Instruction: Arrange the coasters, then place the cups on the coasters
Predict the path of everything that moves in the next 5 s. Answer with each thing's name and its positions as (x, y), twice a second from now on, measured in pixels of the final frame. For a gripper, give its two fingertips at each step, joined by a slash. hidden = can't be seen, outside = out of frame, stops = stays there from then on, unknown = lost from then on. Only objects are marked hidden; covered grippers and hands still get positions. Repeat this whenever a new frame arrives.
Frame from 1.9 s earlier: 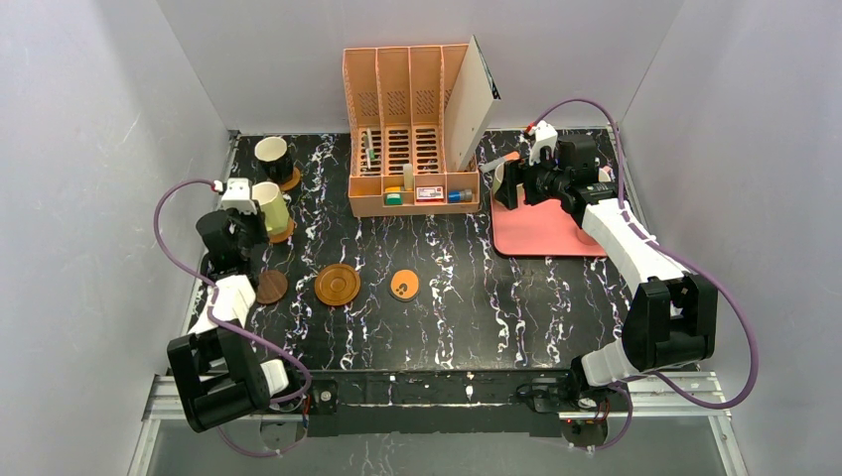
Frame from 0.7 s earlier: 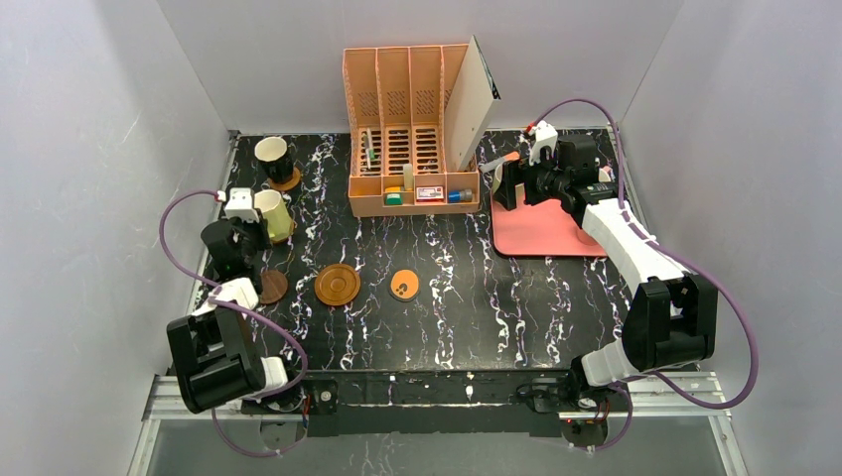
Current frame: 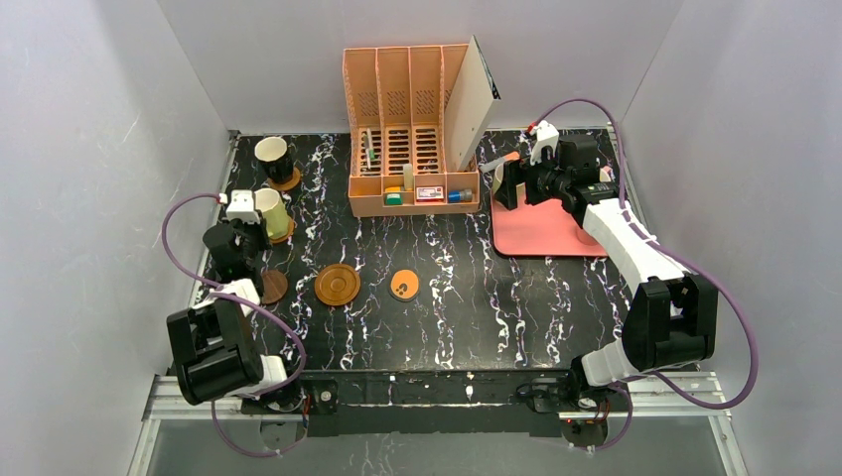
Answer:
left gripper: (259, 227)/(266, 225) (259, 230)/(266, 227) (259, 230)/(266, 227) (258, 230)/(267, 229) (246, 235)/(275, 235) (221, 237)/(272, 241) (211, 246)/(273, 254) (226, 266)/(284, 281) (236, 280)/(291, 299) stops
right gripper: (501, 201)/(514, 170) (501, 201)/(514, 170) (501, 201)/(514, 170) (503, 201)/(516, 170) (503, 201)/(516, 170) (506, 200)/(519, 168) (518, 199)/(530, 167) (546, 197)/(555, 166) (567, 194)/(574, 165) (573, 188)/(582, 163) (577, 184)/(586, 162)

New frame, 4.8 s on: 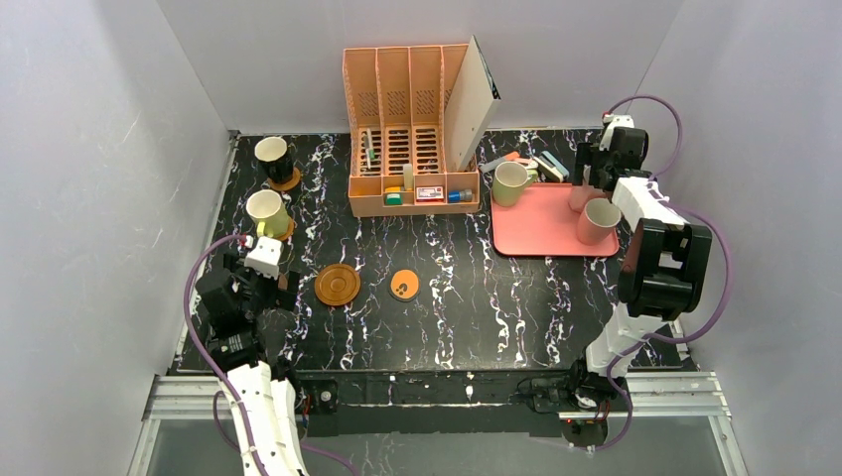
pale pink mug: (583, 192) (581, 190) (580, 188) (577, 187) (570, 186) (563, 185) (563, 185) (563, 185) (559, 185) stops
right gripper: (578, 184)/(587, 162) (575, 185)/(585, 162) (573, 185)/(584, 162) (569, 187)/(581, 163) (558, 192)/(572, 166) (549, 194)/(565, 168) (551, 193)/(567, 166) (553, 192)/(568, 164) (542, 193)/(558, 164) (533, 193)/(551, 163) (545, 189)/(561, 162)

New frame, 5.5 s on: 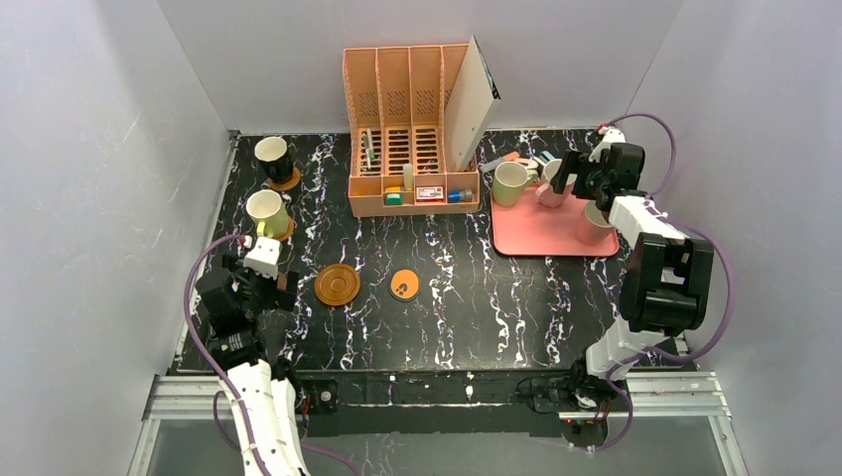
pale pink mug: (554, 184) (554, 184) (554, 184) (553, 184) (551, 183) (550, 183) (551, 183) (552, 180) (514, 199) (480, 216) (471, 226)
right gripper: (555, 189)/(570, 163) (551, 187)/(566, 161) (549, 183)/(563, 158) (546, 184)/(559, 161) (544, 185)/(556, 164) (542, 185)/(553, 168) (544, 186)/(553, 174) (545, 186)/(552, 178) (515, 201)/(520, 193) (488, 216)/(491, 208) (478, 225)/(480, 217)

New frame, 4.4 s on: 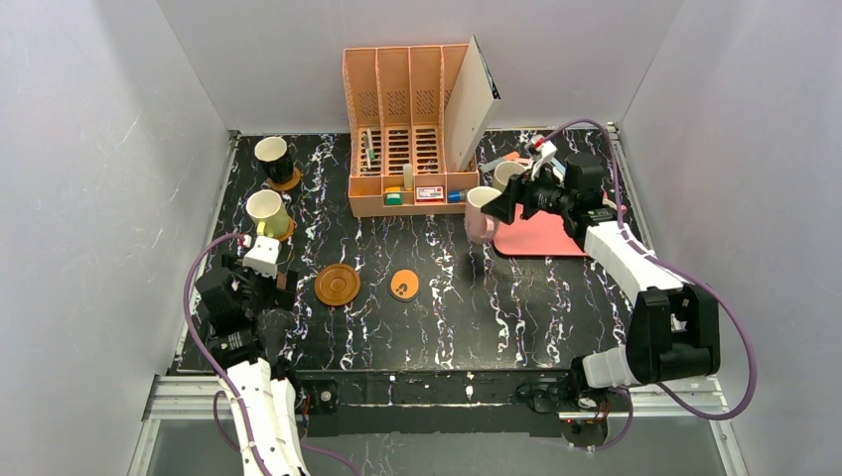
pale pink mug: (482, 214) (472, 225) (472, 227) (475, 229) (477, 233) (470, 253) (453, 282) stops
right gripper: (489, 214)/(492, 206) (479, 224)/(482, 216) (478, 227)/(480, 219) (479, 230)/(482, 221) (483, 236)/(483, 225) (489, 238)/(487, 223) (493, 239)/(492, 213) (473, 260)/(476, 229) (443, 291)/(444, 263) (429, 308)/(433, 280) (431, 310)/(436, 286)

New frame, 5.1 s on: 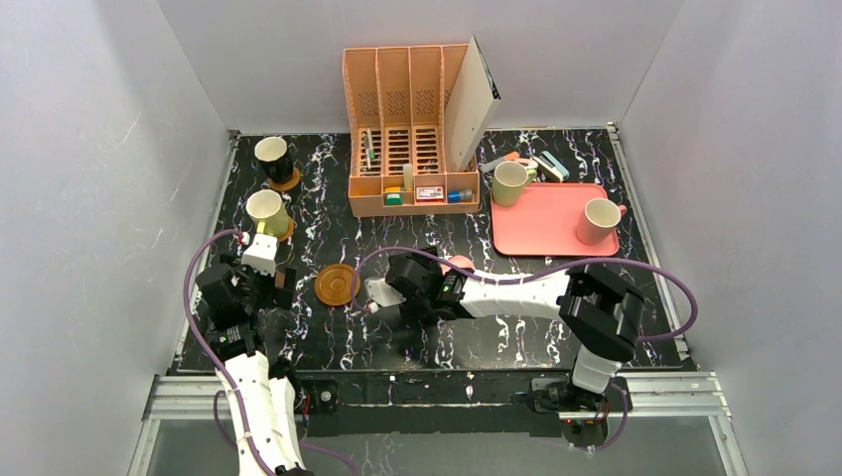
pale pink mug: (449, 281) (454, 275) (443, 269) (468, 231) (478, 220) (473, 228) (470, 234) (467, 234) (466, 234) (466, 234) hidden
left gripper: (232, 279)/(287, 297) (232, 279)/(287, 297) (232, 279)/(287, 297) (232, 279)/(287, 297) (232, 279)/(287, 297) (232, 279)/(287, 298) (238, 275)/(291, 297) (252, 246)/(300, 270) (316, 228)/(352, 263) (408, 244)/(430, 281) (445, 230)/(468, 273)
right gripper: (432, 309)/(437, 287) (438, 299)/(442, 288) (438, 272)/(441, 264) (477, 227)/(478, 219) (494, 215)/(493, 207) (489, 222)/(488, 214) (483, 229)/(482, 217) (477, 233)/(476, 211) (479, 229)/(482, 201) (511, 211)/(521, 179) (521, 209)/(532, 176)

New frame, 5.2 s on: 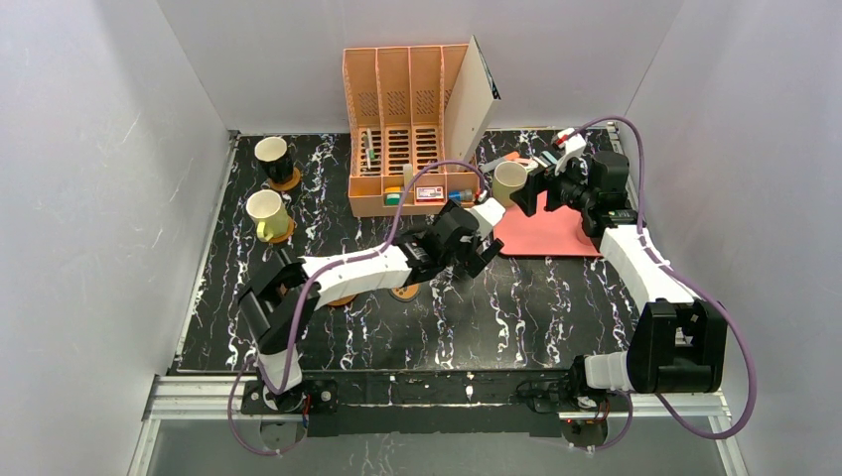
pale pink mug: hidden hidden (466, 234) (467, 232) (469, 230) (462, 227) (445, 219) (400, 200) (333, 199) (295, 217) (265, 233)
left gripper: (457, 218)/(482, 266) (447, 210)/(479, 263) (449, 215)/(476, 260) (454, 226)/(467, 248) (455, 231)/(460, 237) (447, 228)/(452, 233) (430, 222)/(435, 226) (383, 208)/(389, 212) (317, 213)/(324, 215) (281, 227)/(288, 228) (250, 241)/(257, 239)

